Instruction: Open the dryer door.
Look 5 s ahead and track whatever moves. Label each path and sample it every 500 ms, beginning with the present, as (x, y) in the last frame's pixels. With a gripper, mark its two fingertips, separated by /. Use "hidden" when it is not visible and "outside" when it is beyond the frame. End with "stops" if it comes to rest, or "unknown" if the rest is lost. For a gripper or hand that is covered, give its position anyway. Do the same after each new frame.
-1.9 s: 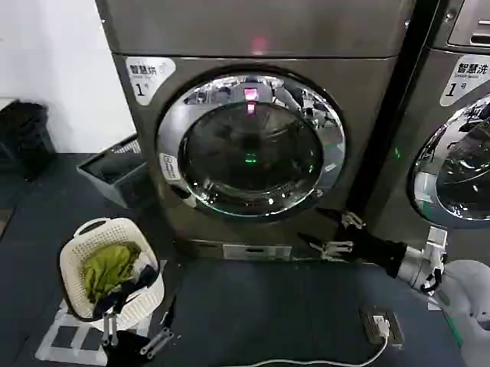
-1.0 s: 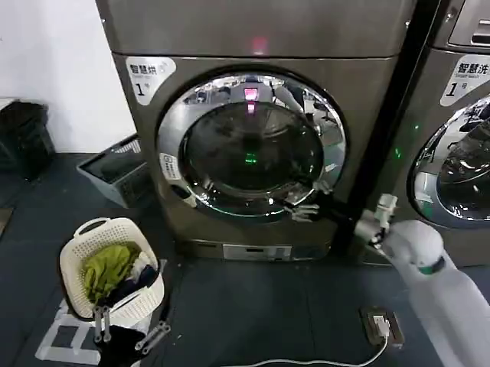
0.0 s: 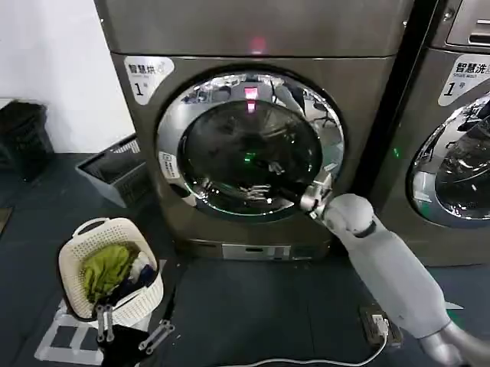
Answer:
round chrome and glass dryer door: (251, 146) (251, 146) (251, 146) (251, 146) (251, 146) (251, 146) (249, 152) (247, 164) (247, 172) (247, 179) (258, 193)
left gripper: (109, 281)/(175, 285) (109, 281)/(175, 284) (108, 279)/(174, 284) (107, 278)/(174, 283) (107, 278)/(173, 283) (106, 278)/(172, 283) (105, 267)/(155, 276) (77, 256)/(122, 265) (52, 222)/(95, 233) (80, 192)/(116, 208) (134, 188)/(166, 214)
right gripper: (251, 160)/(225, 187) (234, 158)/(211, 186) (215, 161)/(193, 184) (200, 161)/(178, 183) (188, 161)/(167, 182) (182, 163)/(162, 186) (179, 177)/(164, 206) (185, 202)/(182, 236) (199, 233)/(206, 275) (227, 258)/(241, 312) outside

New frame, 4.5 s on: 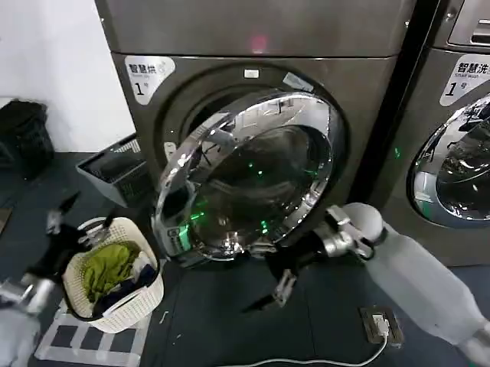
round chrome and glass dryer door: (247, 179) (258, 193) (269, 207) (300, 224) (366, 238) (420, 231) (432, 218) (434, 214) stops
left gripper: (80, 192)/(116, 208) (134, 188)/(166, 214) (187, 184)/(216, 221) (248, 182)/(273, 228) (311, 188)/(333, 235) (356, 193)/(379, 232) (367, 195)/(391, 232) (341, 209)/(367, 250) (292, 224)/(313, 261) (205, 241)/(215, 262) (119, 257)/(116, 264)

